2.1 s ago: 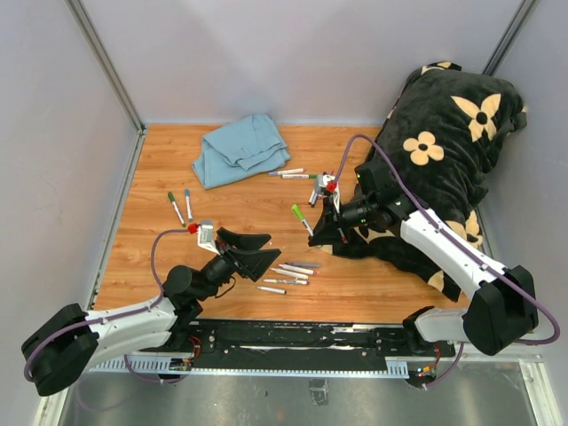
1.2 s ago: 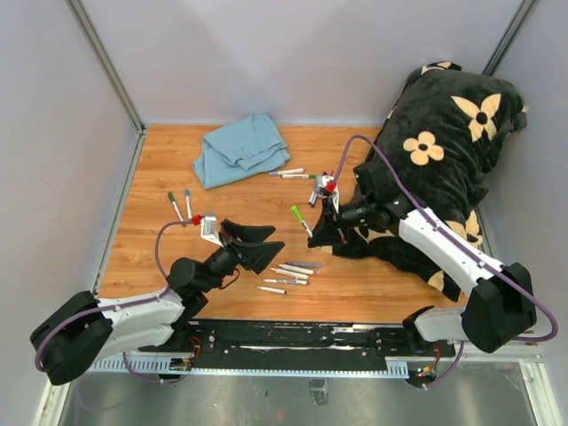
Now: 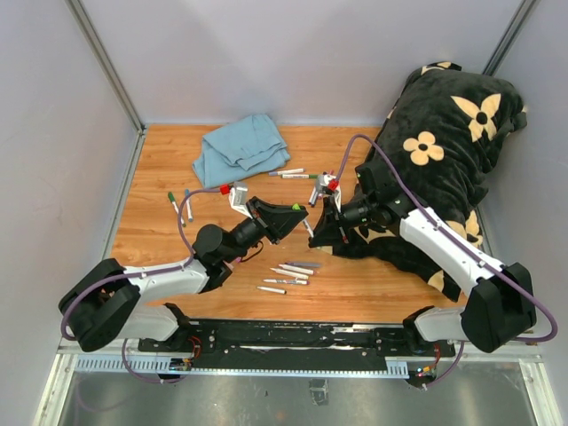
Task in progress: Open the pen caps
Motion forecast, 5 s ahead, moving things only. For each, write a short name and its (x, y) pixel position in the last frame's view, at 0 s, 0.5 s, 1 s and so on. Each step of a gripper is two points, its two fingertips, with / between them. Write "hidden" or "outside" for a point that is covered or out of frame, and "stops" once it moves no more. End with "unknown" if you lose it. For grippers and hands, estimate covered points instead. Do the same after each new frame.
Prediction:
lime green pen cap: (298, 211) (301, 212) (285, 198) (241, 194) (231, 221) (232, 234) (226, 240) (226, 240) (226, 240) (226, 240) (242, 246)
white pen with lime green end: (310, 231) (314, 236) (307, 230) (310, 232) (316, 235) (317, 238) (314, 246) (312, 252) (310, 260) stops
robot's left gripper: (306, 210)/(307, 211) (308, 212)/(309, 213) (292, 197)/(293, 198) (241, 170)/(241, 170) (237, 220)/(238, 220) (237, 234)/(238, 234) (230, 240)/(232, 240) (229, 241)/(231, 241) (229, 241)/(231, 241) (230, 241)/(231, 241) (244, 246)/(245, 246)
robot's right gripper: (309, 244)/(309, 240) (306, 241)/(306, 233) (301, 234)/(301, 232) (304, 238)/(304, 236) (312, 239)/(312, 238) (314, 241)/(315, 239) (310, 251)/(311, 249) (310, 257)/(311, 254) (311, 259)/(312, 254) (308, 250)/(310, 243) (308, 248)/(309, 240)

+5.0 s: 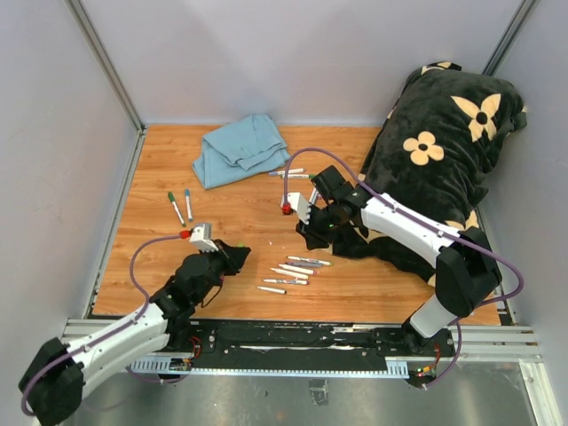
lime green pen cap: (243, 247) (251, 243) hidden hidden hidden hidden hidden hidden (259, 241) stops
robot's left gripper: (246, 247)/(248, 247) (259, 242)/(261, 242) (263, 237)/(264, 237) (260, 239)/(261, 238) (256, 242)/(258, 241) (254, 244)/(259, 240) (252, 242)/(262, 235) (237, 241)/(253, 234) (208, 226)/(235, 220) (187, 218)/(212, 207) (182, 212)/(197, 203)

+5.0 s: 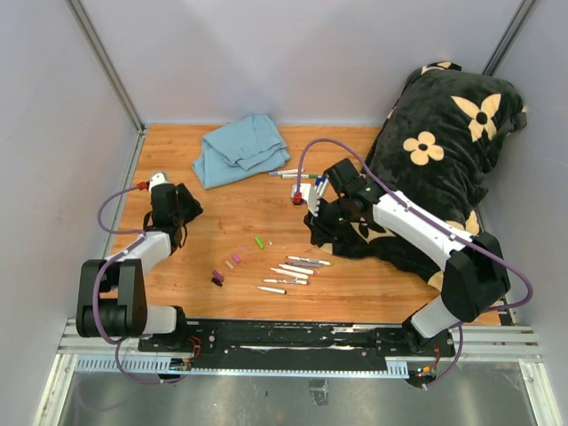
light blue pen cap: hidden hidden hidden hidden hidden hidden hidden (223, 198) (242, 200) (264, 203) (285, 202)
white pen with light blue end: hidden (189, 207) (193, 204) (205, 209) (212, 221) (213, 220) (217, 226) (223, 217) (244, 219) (266, 223) (287, 223)
robot's left gripper: (182, 211)/(197, 202) (184, 211)/(195, 204) (189, 207)/(194, 204) (202, 212)/(206, 210) (210, 224)/(217, 222) (213, 217)/(218, 216) (215, 225)/(218, 225) (221, 212)/(224, 211) (247, 214)/(249, 214) (267, 219)/(269, 219) (288, 215)/(290, 215)
robot's right gripper: (312, 242)/(313, 235) (311, 242)/(312, 235) (311, 242)/(312, 235) (311, 242)/(312, 234) (312, 240)/(314, 233) (313, 239)/(315, 231) (313, 238)/(314, 231) (314, 237)/(315, 229) (317, 232)/(318, 224) (313, 236)/(314, 228) (307, 242)/(308, 231)

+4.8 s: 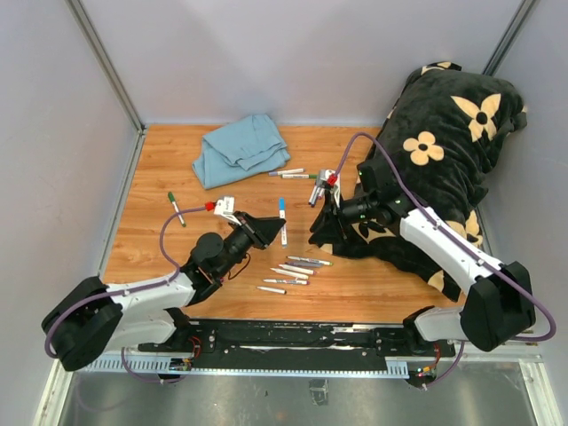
light blue pen cap: (281, 204) (292, 199) (299, 199) (299, 199) (302, 203) (304, 206) stops
white pen with light blue end: (283, 225) (296, 219) (303, 219) (305, 218) (310, 223) stops
robot's left gripper: (282, 218)/(284, 218) (295, 214)/(297, 214) (303, 214)/(305, 214) (291, 212)/(304, 217) (271, 209)/(288, 219) (277, 218)/(293, 228) (276, 221)/(289, 231) (277, 222)/(288, 233) (279, 223)/(289, 234) (286, 221)/(298, 227) (298, 203)/(308, 207)

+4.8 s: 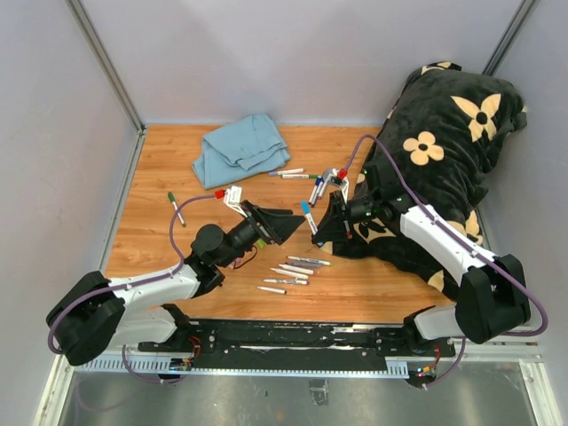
light blue pen cap: (304, 208) (304, 208) (305, 208) (306, 208) (291, 187) hidden hidden hidden hidden hidden hidden
white pen with light blue end: (312, 226) (312, 226) (313, 227) (315, 226) (312, 228) (315, 235) (319, 242) (317, 247) (314, 251) stops
robot's left gripper: (292, 211)/(304, 216) (308, 202)/(313, 204) (312, 205)/(313, 205) (313, 206)/(314, 206) (297, 190)/(298, 190) (256, 165)/(257, 165) (239, 212)/(239, 211) (239, 226)/(239, 225) (244, 232)/(245, 231) (253, 236)/(254, 235) (269, 236)/(270, 235)
robot's right gripper: (312, 239)/(312, 237) (312, 239)/(312, 237) (313, 240)/(312, 233) (312, 232)/(312, 225) (305, 227)/(305, 225) (310, 233)/(310, 231) (316, 242)/(317, 240) (313, 248)/(313, 246) (312, 251)/(313, 246) (312, 246)/(314, 238) (319, 234)/(320, 226)

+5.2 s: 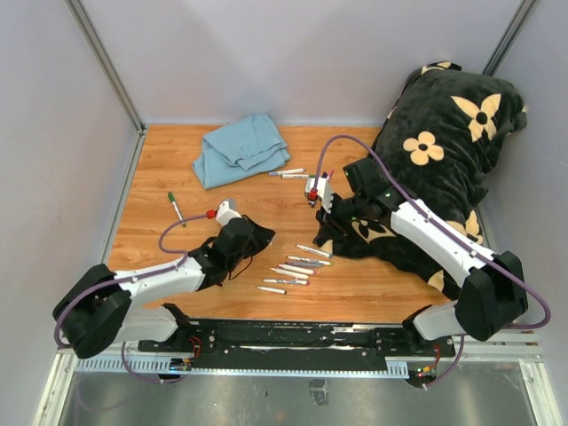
robot's left gripper: (271, 232)/(272, 231) (277, 227)/(279, 226) (279, 224)/(281, 223) (271, 232)/(275, 230) (266, 234)/(272, 231) (246, 223)/(263, 216) (188, 222)/(211, 210) (173, 234)/(193, 218) (174, 237)/(194, 222) (179, 225)/(183, 222) (180, 217)/(181, 216)

